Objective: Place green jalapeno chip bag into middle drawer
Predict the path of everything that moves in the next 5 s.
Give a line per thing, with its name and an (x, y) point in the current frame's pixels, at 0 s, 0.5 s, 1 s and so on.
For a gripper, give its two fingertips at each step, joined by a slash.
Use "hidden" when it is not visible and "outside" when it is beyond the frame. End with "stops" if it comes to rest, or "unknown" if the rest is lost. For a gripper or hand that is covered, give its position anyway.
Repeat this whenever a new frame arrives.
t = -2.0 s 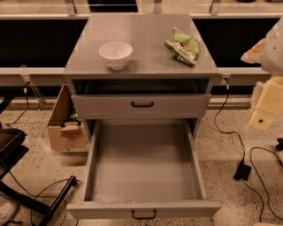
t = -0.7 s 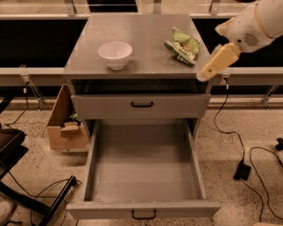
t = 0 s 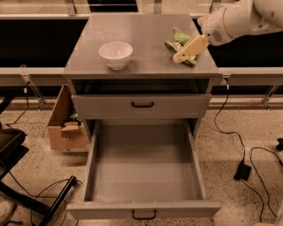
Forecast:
green jalapeno chip bag: (183, 47) (183, 47) (183, 47) (183, 47) (183, 47) (182, 47) (179, 47) (178, 46) (182, 41) (188, 34) (194, 27)
robot gripper: (175, 60)/(198, 21) (177, 65)/(201, 31) (173, 62)/(196, 30) (168, 57)/(190, 27) (166, 53)/(188, 25) (166, 52)/(184, 31) (164, 51)/(176, 38) (168, 48)/(173, 41) (173, 40)/(176, 36) (180, 31)/(182, 26) (186, 21)/(187, 16)

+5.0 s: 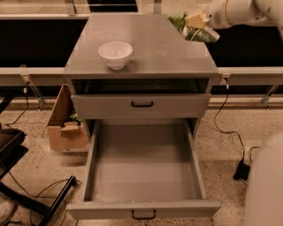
green jalapeno chip bag: (194, 27) (208, 54) (223, 81) (230, 103) (223, 113) (195, 125) (168, 139) (161, 152) (159, 158) (158, 161) (158, 166)
robot gripper: (186, 21)/(187, 16) (200, 47)/(201, 42) (214, 73)/(215, 67) (221, 94)/(223, 88) (215, 105)/(216, 100) (188, 118)/(189, 113) (163, 132)/(165, 128) (156, 145)/(158, 142) (153, 150)/(155, 147) (151, 151)/(153, 147) (151, 152)/(152, 149)

